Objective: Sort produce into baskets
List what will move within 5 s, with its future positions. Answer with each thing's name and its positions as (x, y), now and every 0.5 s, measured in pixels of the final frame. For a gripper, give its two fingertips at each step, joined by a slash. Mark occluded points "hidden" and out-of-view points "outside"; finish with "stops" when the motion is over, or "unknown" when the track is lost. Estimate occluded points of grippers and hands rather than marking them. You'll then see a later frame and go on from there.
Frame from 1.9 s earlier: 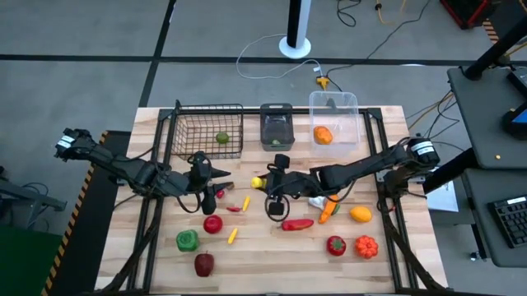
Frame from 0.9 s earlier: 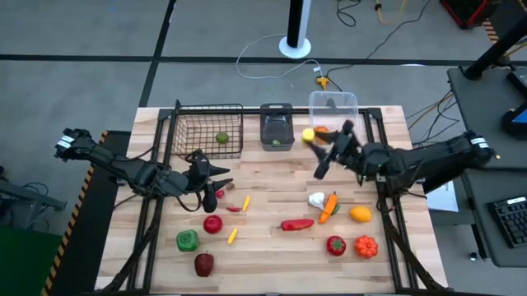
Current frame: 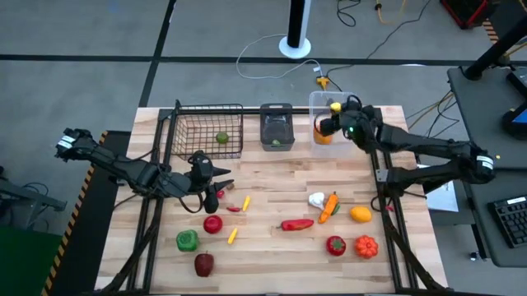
yellow corn cob: (336, 109) (338, 124) (340, 130) (340, 133) (340, 134) (337, 131) (336, 127) hidden hidden (334, 126) (334, 126)
robot's left gripper: (231, 172)/(234, 180) (231, 172)/(234, 180) (231, 173)/(234, 180) (231, 173)/(234, 180) (231, 173)/(234, 180) (231, 173)/(234, 180) (232, 176)/(234, 184) (232, 178)/(234, 186) (232, 183)/(233, 190) (231, 186)/(232, 194) (233, 202)/(233, 210)
robot's right gripper: (332, 109)/(338, 107) (333, 115)/(339, 113) (332, 119)/(337, 116) (330, 124)/(334, 121) (327, 126)/(331, 123) (324, 127)/(331, 121) (324, 122)/(332, 116) (302, 132)/(308, 124) (286, 154)/(290, 144) (286, 164)/(288, 153) (287, 172)/(288, 160)

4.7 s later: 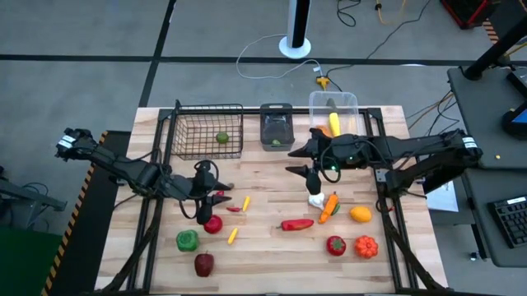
robot's left gripper: (231, 191)/(231, 199) (235, 205)/(235, 213) (237, 209)/(237, 218) (236, 205)/(236, 215) (236, 204)/(237, 212) (236, 209)/(236, 210) (245, 200)/(245, 200) (271, 150)/(271, 150) (277, 125)/(277, 126) (276, 126)/(276, 127) (274, 124)/(276, 131)

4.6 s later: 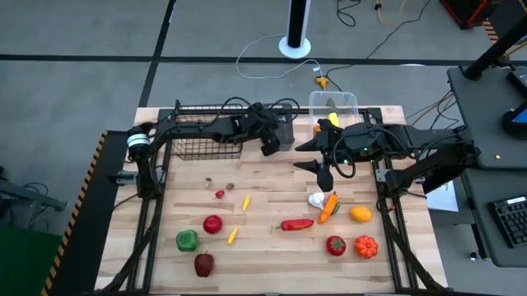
robot's left gripper: (275, 126)/(276, 128) (273, 126)/(276, 133) (259, 150)/(260, 158) (234, 184)/(235, 192) (222, 203)/(222, 212) (219, 202)/(219, 211) (219, 201)/(219, 210) (219, 199)/(220, 208) (221, 198)/(222, 207) stops
robot's right gripper: (294, 163)/(295, 151) (294, 163)/(295, 151) (294, 166)/(295, 153) (290, 172)/(292, 160) (288, 185)/(290, 174) (290, 196)/(292, 185) (298, 226)/(297, 214) (298, 230)/(298, 214) (296, 229)/(296, 218) (288, 223)/(288, 215) (280, 166)/(283, 159)

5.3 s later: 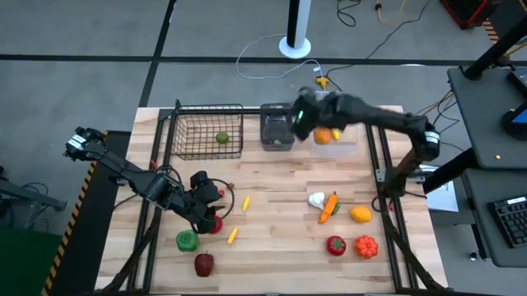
long red pepper: hidden (335, 116) (336, 121) (332, 127) (330, 128) (328, 130) hidden (328, 130) stops
robot's left gripper: (223, 198)/(224, 207) (222, 198)/(224, 206) (222, 198)/(224, 206) (223, 196)/(224, 205) (222, 197)/(224, 205) (226, 196)/(228, 205) (226, 196)/(228, 205) (223, 197)/(225, 205) (216, 216)/(217, 224) (214, 216)/(216, 230) (212, 214)/(216, 232)
robot's right gripper: (308, 117)/(314, 112) (330, 113)/(336, 109) (331, 118)/(337, 114) (330, 118)/(338, 113) (325, 116)/(334, 110) (311, 122)/(319, 115) (296, 147)/(302, 138) (288, 170)/(292, 160) (286, 173)/(291, 163) stops

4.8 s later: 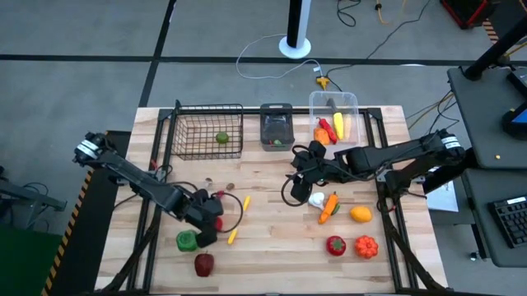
round red pomegranate: (212, 224) (212, 224) (212, 224) (212, 224) (219, 218) (243, 207) (235, 212) (232, 210) (232, 209) stops
robot's left gripper: (214, 214)/(217, 232) (210, 213)/(215, 231) (210, 214)/(216, 231) (210, 213)/(216, 229) (220, 209)/(222, 225) (246, 198)/(244, 218) (241, 204)/(234, 227) (235, 197)/(227, 219) (234, 198)/(228, 220) (236, 195)/(231, 217) (238, 193)/(232, 217)
robot's right gripper: (287, 175)/(291, 165) (287, 178)/(291, 168) (287, 179)/(291, 169) (287, 179)/(291, 169) (286, 179)/(290, 169) (271, 196)/(272, 183) (267, 211)/(267, 198) (245, 211)/(247, 197) (242, 220)/(242, 196) (237, 217)/(237, 192) (236, 213)/(236, 193)

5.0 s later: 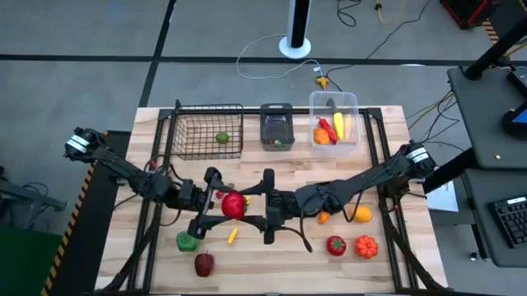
round red pomegranate: (234, 206) (244, 183) (242, 133) (227, 124) (225, 126) (227, 130) (228, 133) (230, 135) (230, 135) (230, 136) (228, 142)
robot's left gripper: (238, 193)/(232, 217) (238, 196)/(233, 221) (224, 170)/(227, 190) (218, 164)/(221, 184) (211, 156)/(216, 177) (212, 157)/(217, 178) (213, 158)/(218, 179) stops
robot's right gripper: (236, 213)/(236, 193) (246, 191)/(247, 170) (241, 142)/(245, 125) (224, 130)/(228, 115) (222, 130)/(227, 117) (225, 136)/(229, 124) (228, 140)/(230, 127) stops

